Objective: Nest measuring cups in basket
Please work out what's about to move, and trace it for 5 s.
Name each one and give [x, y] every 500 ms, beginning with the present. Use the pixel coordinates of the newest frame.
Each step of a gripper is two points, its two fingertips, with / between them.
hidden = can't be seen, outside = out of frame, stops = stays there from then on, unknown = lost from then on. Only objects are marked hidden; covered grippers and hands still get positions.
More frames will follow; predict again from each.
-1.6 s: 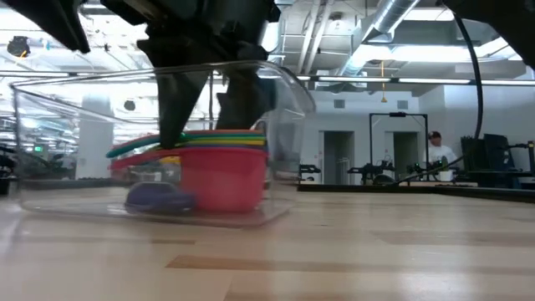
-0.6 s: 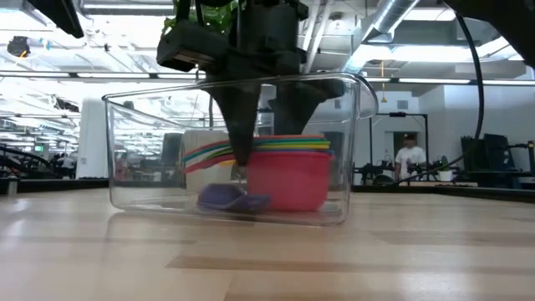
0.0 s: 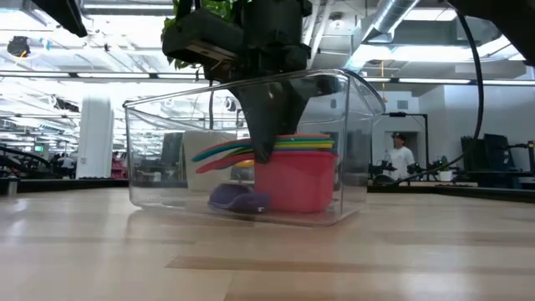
clear plastic basket: [250, 150] [256, 150] [262, 150] stops
multicolored stack of measuring cups: [283, 170] [293, 156] [299, 131] [290, 79] [286, 118] [258, 166] [253, 173] stops
purple measuring cup: [237, 199] [245, 199] [252, 198] stops
robot's left gripper: [85, 35]/[78, 33] [90, 33]/[83, 31] [93, 32]/[86, 31] [93, 32]/[86, 31] [92, 32]/[85, 31] [92, 33]/[85, 31] [88, 34]/[80, 32] [89, 34]/[83, 32] [110, 71]/[94, 74] [98, 130]/[86, 132] [100, 128]/[91, 131]
robot's right gripper: [271, 195]/[276, 194] [280, 161]/[285, 161] [294, 121]/[298, 122] [283, 56]/[286, 58] [274, 109]/[277, 109] [247, 159]/[250, 159] [233, 159]/[257, 160] [213, 50]/[240, 72] [257, 43]/[287, 55] [208, 92]/[225, 100] [193, 125]/[207, 132]

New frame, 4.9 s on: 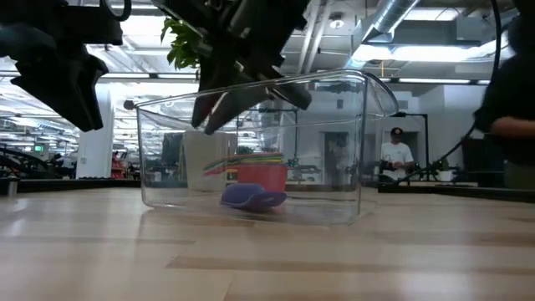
clear plastic basket: [262, 150] [275, 147] [288, 143] [299, 141] [300, 141] [300, 141] [300, 141] [301, 141] [304, 138] stops
purple measuring cup: [252, 197] [259, 199] [265, 200] [270, 201] [271, 201] stops
robot's left gripper: [100, 128]/[91, 131] [101, 128]/[91, 131] [98, 129]/[88, 131] [116, 118]/[108, 115] [197, 105]/[195, 105] [250, 87]/[250, 87] [251, 115]/[251, 115] [234, 136]/[234, 136] [222, 131]/[222, 131] [214, 126]/[214, 126] [77, 68]/[77, 68]
robot's right gripper: [193, 123]/[207, 129] [184, 128]/[199, 137] [251, 147]/[264, 155] [325, 180]/[331, 180] [253, 86]/[261, 92] outside outside outside outside outside outside

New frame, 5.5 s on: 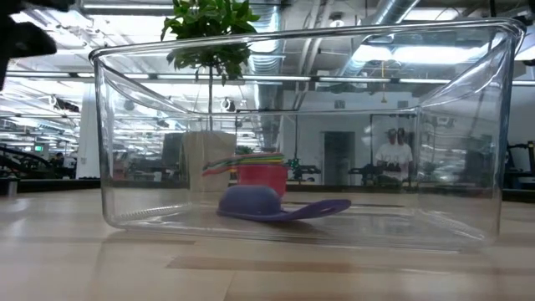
clear plastic basket: [305, 136] [305, 136] [303, 135] [303, 135] [303, 135] [303, 135] [302, 134] [298, 133] [290, 132] [287, 133] [283, 132]
purple measuring cup: [273, 205] [273, 205] [272, 206] [271, 207] [271, 207] [271, 207] [278, 208] [284, 209] [277, 208] [278, 206] [287, 205]
robot's left gripper: outside [17, 105]/[17, 105] [37, 96]/[37, 96] [42, 95]/[42, 95] [60, 80]/[60, 80] [67, 82]/[67, 82] [68, 82]/[68, 82] [70, 83]/[70, 83] [84, 87]/[84, 87] stops
robot's right gripper: outside/[282, 8] [244, 52]/[273, 67] [211, 124]/[289, 142] [220, 143]/[297, 156] [232, 145]/[312, 155] [232, 160]/[300, 167] [230, 183]/[296, 187] [234, 217]/[305, 220] [222, 192]/[292, 199] [241, 203]/[307, 205] [265, 212]/[326, 210]

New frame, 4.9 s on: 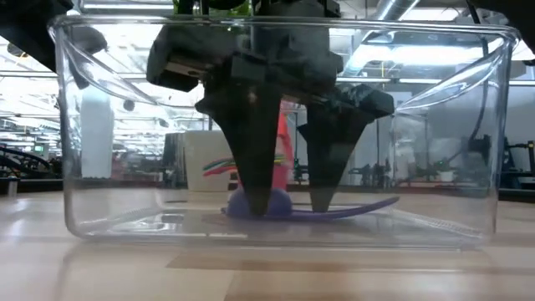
purple measuring cup: [288, 206] [286, 204] [285, 204] [284, 203] [303, 203] [305, 202] [300, 202] [292, 202] [286, 194] [281, 184] [314, 197]
robot's left gripper: [84, 87]/[84, 87] [84, 87]/[84, 87] [85, 87]/[85, 87] [83, 87]/[83, 87] [82, 88]/[82, 88] [81, 88]/[81, 88] [74, 89]/[74, 89] [67, 89]/[67, 89] stops
robot's right gripper: [262, 211]/[324, 209] [280, 210]/[329, 205] [263, 156]/[308, 157] [217, 163]/[267, 168] [230, 189]/[285, 188] [259, 169]/[312, 166] [250, 168]/[302, 166] [240, 211]/[296, 206] [237, 219]/[288, 215] [248, 204]/[291, 201] [247, 110]/[277, 116]

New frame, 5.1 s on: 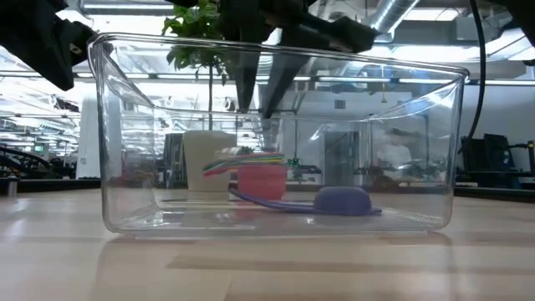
clear plastic basket: [277, 139] [277, 139] [259, 138] [241, 138] [225, 137] [220, 135] [214, 133] [213, 132] [218, 125] [227, 118] [222, 131]
purple measuring cup: [323, 201] [323, 201] [307, 200] [292, 199] [278, 199] [272, 202] [266, 206] [265, 207] [268, 202] [259, 200] [235, 205]
robot's right gripper: [248, 113]/[272, 117] [229, 137]/[263, 143] [208, 198]/[260, 200] [213, 208]/[255, 209] [215, 209]/[217, 209] [200, 173]/[201, 173] [223, 151]/[251, 157] [255, 153]/[306, 159] [249, 197]/[305, 193] [244, 201]/[303, 197] [219, 202]/[281, 202]

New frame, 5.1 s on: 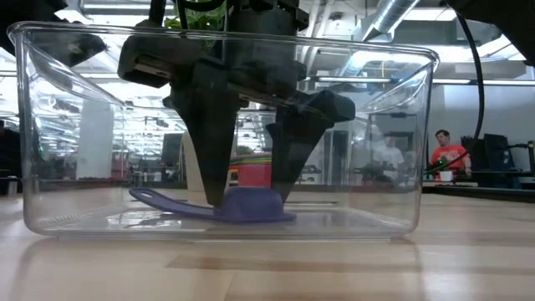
purple measuring cup: [230, 206] [235, 207] [236, 205] [242, 187] [256, 105] [279, 73] [274, 77] [257, 72] [239, 65] [224, 58] [217, 55]
robot's left gripper: [66, 89]/[66, 89] [67, 89]/[67, 89] [68, 89]/[68, 89] [69, 89]/[69, 89] [69, 89]/[69, 89] [69, 89]/[69, 89] [128, 86]/[128, 86] [152, 53]/[142, 59] [170, 36]/[156, 52] [180, 22]/[164, 40] [184, 31]/[171, 45]
robot's right gripper: [219, 202]/[282, 202] [218, 222]/[285, 222] [224, 223]/[280, 223] [229, 192]/[278, 194] [243, 118]/[288, 131] [269, 59]/[297, 67] [260, 79]/[283, 85] [252, 73]/[275, 82] [230, 54]/[252, 73] [224, 52]/[246, 71] [218, 45]/[240, 67]

